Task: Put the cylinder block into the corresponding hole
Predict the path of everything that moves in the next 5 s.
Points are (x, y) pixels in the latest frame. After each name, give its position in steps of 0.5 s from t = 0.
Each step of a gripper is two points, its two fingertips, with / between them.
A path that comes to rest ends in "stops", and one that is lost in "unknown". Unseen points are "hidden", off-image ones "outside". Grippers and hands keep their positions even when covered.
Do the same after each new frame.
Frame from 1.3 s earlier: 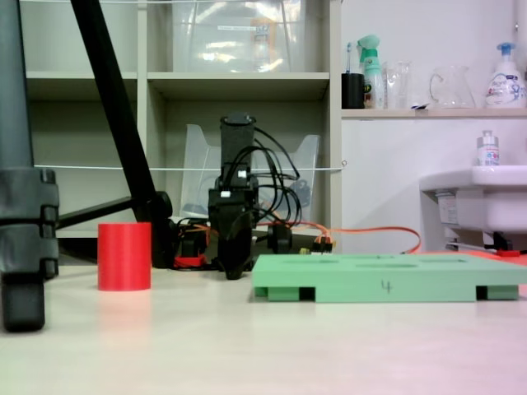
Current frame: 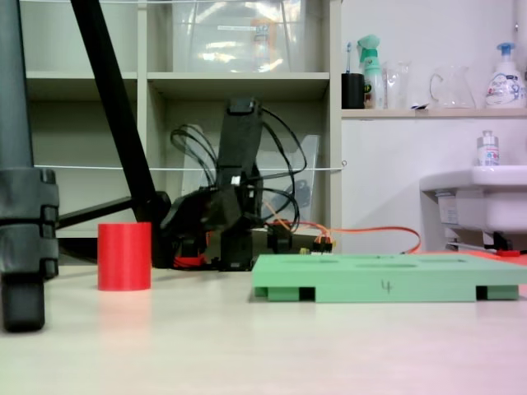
red cylinder block: (124, 257) (123, 256) (123, 256) (146, 248) (265, 210) (368, 188) (383, 216) (386, 234) (385, 251) (383, 258) (383, 258)
gripper: (173, 237)/(203, 230) (132, 246)/(174, 241) (99, 250)/(141, 246) (99, 253)/(141, 250) (213, 185)/(261, 183) (362, 181)/(399, 181) (370, 215)/(411, 214) (376, 228)/(418, 227) (370, 233)/(412, 235) (327, 189)/(373, 208) (250, 151)/(255, 189)

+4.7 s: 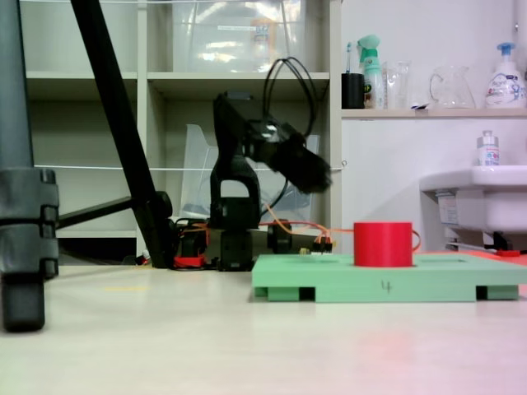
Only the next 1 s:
gripper: (292, 140)/(321, 171) (241, 194)/(241, 228) (238, 256)/(239, 282)

